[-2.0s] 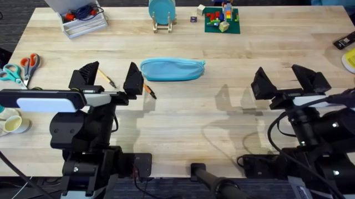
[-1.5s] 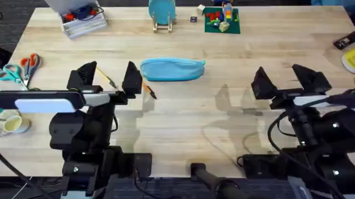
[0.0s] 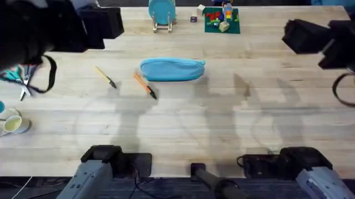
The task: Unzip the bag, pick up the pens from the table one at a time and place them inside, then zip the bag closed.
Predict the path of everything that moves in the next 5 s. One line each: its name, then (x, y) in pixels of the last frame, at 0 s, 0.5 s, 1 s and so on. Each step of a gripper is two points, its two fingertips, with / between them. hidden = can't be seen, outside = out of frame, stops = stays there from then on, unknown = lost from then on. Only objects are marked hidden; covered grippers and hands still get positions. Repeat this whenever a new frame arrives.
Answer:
robot's left gripper: (64, 16)/(110, 17) (82, 33)/(121, 33) (95, 40)/(129, 40) (103, 38)/(135, 41) (97, 18)/(125, 29) (94, 16)/(122, 30) (112, 25)/(132, 43) (119, 33)/(128, 52) (128, 38)/(133, 56) (133, 46)/(136, 62) (140, 52)/(141, 67)
robot's right gripper: (292, 21)/(331, 22) (261, 28)/(290, 30) (251, 40)/(277, 42) stops

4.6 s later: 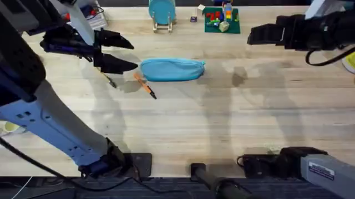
robot's left gripper: (134, 47)/(137, 62) (144, 52)/(144, 68) (153, 54)/(152, 73) (152, 59)/(152, 68) (152, 63)/(152, 63) stops
robot's right gripper: (251, 40)/(277, 42) (251, 40)/(277, 42) (251, 41)/(276, 43) (251, 42)/(276, 43) (251, 42)/(276, 43) (251, 41)/(277, 42) (250, 42)/(276, 43) (251, 38)/(277, 39) (241, 46)/(262, 28) (234, 58)/(247, 36) (227, 65)/(235, 45)

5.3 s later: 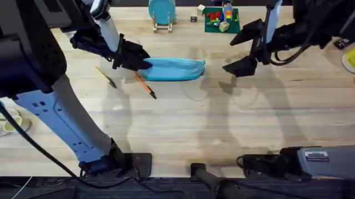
robot's right gripper: (224, 66)/(231, 44) (218, 65)/(223, 44) (213, 66)/(217, 47) (209, 65)/(211, 47) (203, 69)/(204, 51) (201, 69)/(202, 53) (200, 71)/(201, 56) (204, 67)/(205, 53) (202, 68)/(202, 55) (203, 66)/(203, 56) (203, 62)/(203, 61)

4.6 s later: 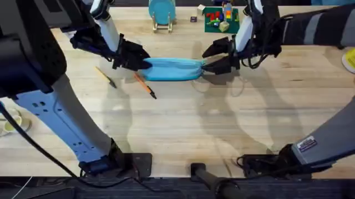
robot's right gripper: (203, 66)/(203, 56) (203, 62)/(203, 62) (211, 58)/(211, 58) (213, 59)/(213, 59) (213, 56)/(213, 56) (204, 53)/(204, 53) (196, 52)/(196, 52) (184, 53)/(184, 53) (172, 57)/(172, 57) (160, 55)/(160, 55) (155, 52)/(155, 52)

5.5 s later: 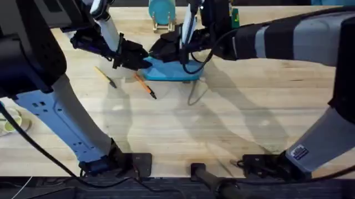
robot's left gripper: (152, 62)/(152, 62) (152, 62)/(152, 62) (152, 62)/(152, 62) (152, 62)/(152, 62) (152, 62)/(152, 62) (152, 62)/(152, 62) (153, 53)/(151, 72) (152, 52)/(151, 72) (137, 50)/(135, 69) (122, 41)/(123, 62) (110, 37)/(116, 61)
robot's right gripper: (150, 52)/(150, 52) (145, 53)/(145, 53) (143, 50)/(143, 50) (139, 52)/(139, 52) (139, 52)/(139, 52) (140, 58)/(147, 37) (148, 42)/(157, 23) (164, 38)/(176, 23) (180, 33)/(196, 15) (183, 40)/(199, 24) (193, 39)/(211, 23)

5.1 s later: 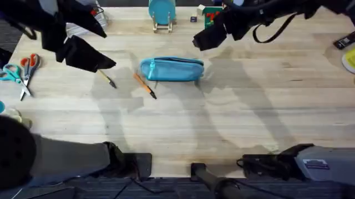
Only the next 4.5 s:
robot's left gripper: (107, 36)/(115, 60) (94, 34)/(113, 57) (92, 39)/(115, 52) stops
robot's right gripper: (195, 40)/(214, 24) (201, 45)/(221, 29) (213, 41)/(213, 41) (212, 48)/(212, 48) (200, 58)/(200, 58) (194, 58)/(194, 58) (194, 64)/(194, 64) (192, 67)/(192, 66) (191, 66)/(191, 66) (191, 75)/(192, 58)

